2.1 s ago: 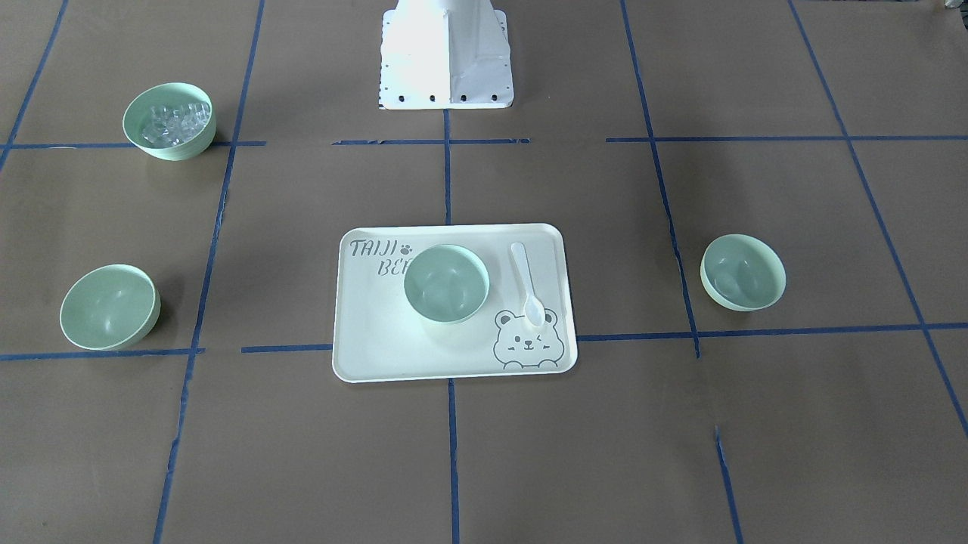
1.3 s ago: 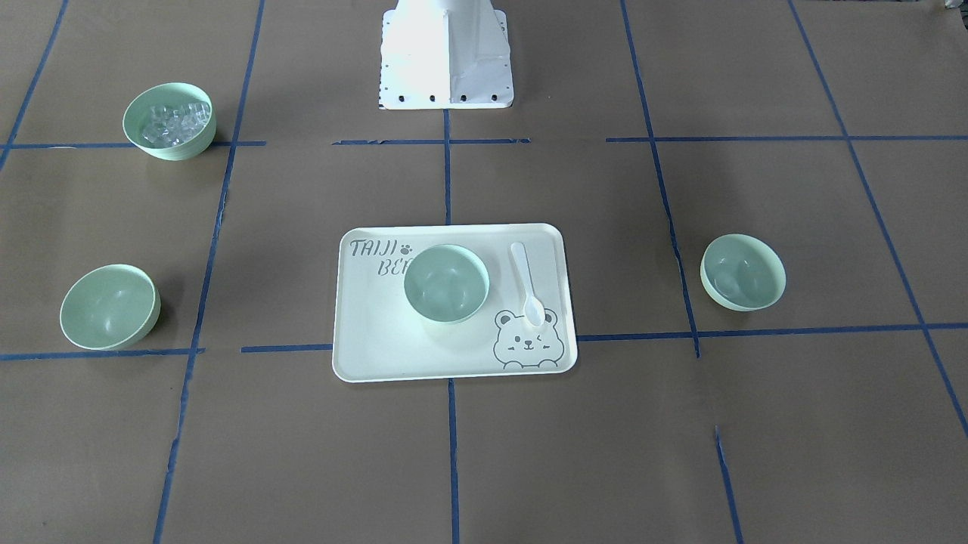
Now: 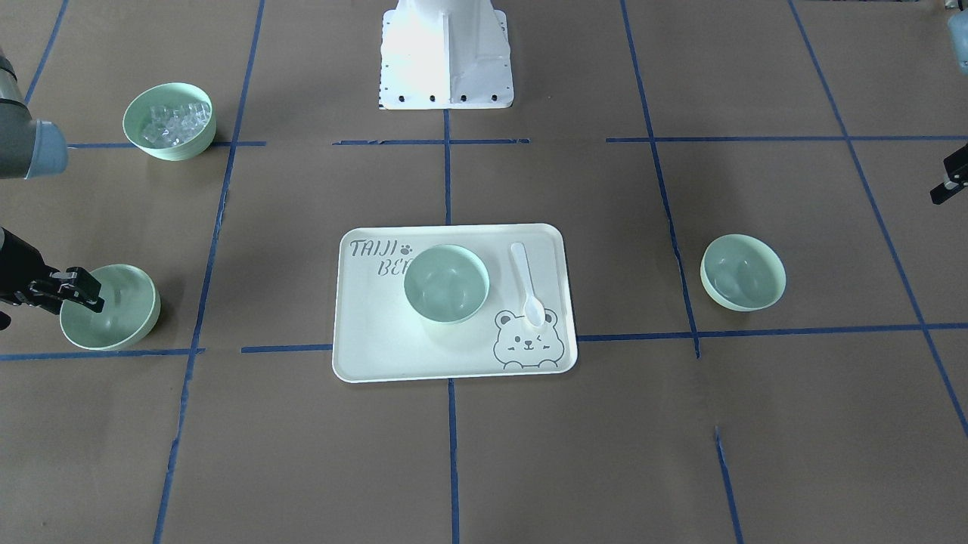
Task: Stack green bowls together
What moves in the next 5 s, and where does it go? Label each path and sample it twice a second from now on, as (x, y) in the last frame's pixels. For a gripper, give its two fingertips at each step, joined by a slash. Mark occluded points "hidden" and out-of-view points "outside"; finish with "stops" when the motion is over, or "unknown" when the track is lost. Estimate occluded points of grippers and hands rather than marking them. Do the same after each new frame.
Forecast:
empty pale green bowl: (110, 307) (151, 303) (239, 287) (390, 253) (416, 257) (443, 262) (450, 269) (448, 277) stops
robot's left gripper: outside/(937, 200) outside/(937, 199) outside/(936, 196) outside/(936, 197) outside/(936, 196) outside/(935, 195) outside/(936, 195) outside/(936, 194) outside/(923, 198) (865, 245)/(812, 238) (818, 262)/(771, 259)
robot's right gripper: (115, 304)/(68, 307) (115, 308)/(111, 308) (251, 284)/(248, 284) (406, 253)/(404, 253) (418, 255)/(416, 254) (420, 258)/(418, 258) (423, 267)/(421, 267) (420, 270)/(417, 269) (435, 274)/(394, 269) (359, 281)/(309, 272) (324, 280)/(274, 273)

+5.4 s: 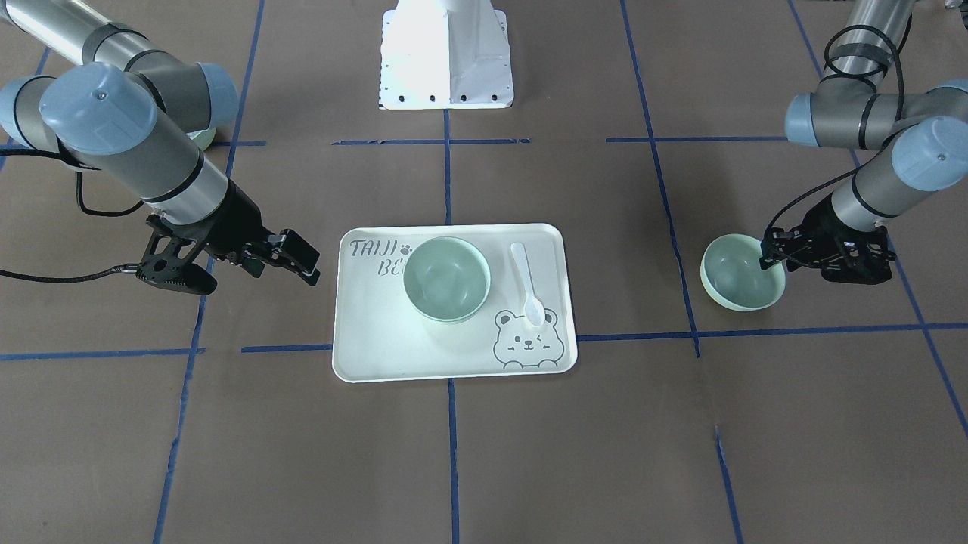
empty pale green bowl: (743, 272) (649, 265) (556, 258) (492, 257) (458, 264) (443, 268) (443, 270) stops
robot's left gripper: (793, 266)/(764, 264) (762, 271)/(760, 271) (650, 268)/(648, 268) (502, 252)/(500, 252) (487, 264)/(485, 264) (483, 266)/(481, 267) (484, 265)/(482, 265) (486, 265)/(484, 266) (488, 266)/(485, 267) (504, 270)/(476, 272) (550, 250)/(497, 250)
robot's right gripper: (322, 281)/(272, 274) (319, 281)/(269, 273) (307, 282)/(257, 275) (200, 292)/(148, 290) (176, 292)/(122, 292) (175, 293)/(122, 292) (175, 292)/(122, 292) (176, 292)/(122, 292) (176, 292)/(123, 292) (176, 292)/(123, 292) (159, 296)/(105, 294)

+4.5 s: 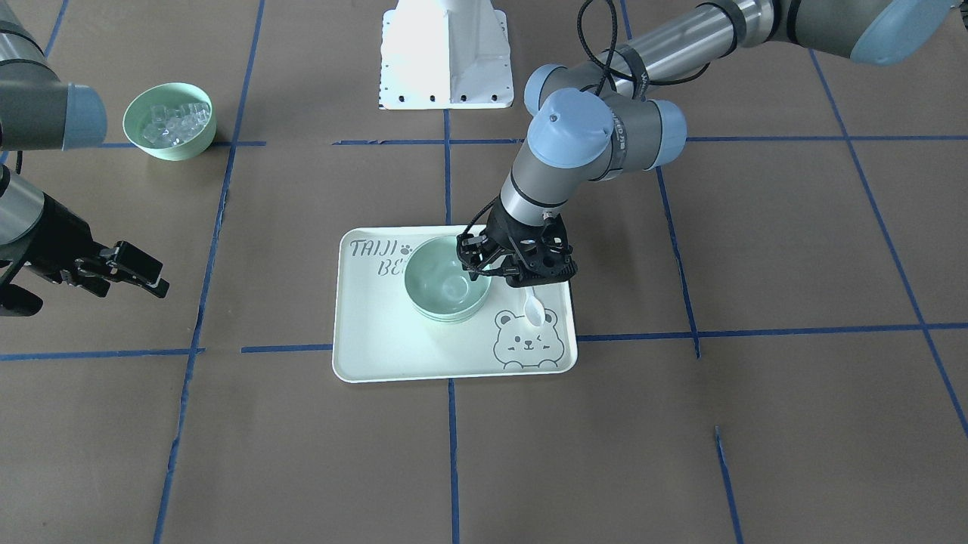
robot's left gripper: (503, 270)/(478, 273) (543, 252)/(491, 252) (699, 248)/(641, 239) (938, 253)/(867, 236) outside outside outside outside outside outside outside
robot's right gripper: (176, 292)/(123, 292) (163, 295)/(109, 294) (72, 311)/(15, 310) outside outside outside outside outside outside outside outside

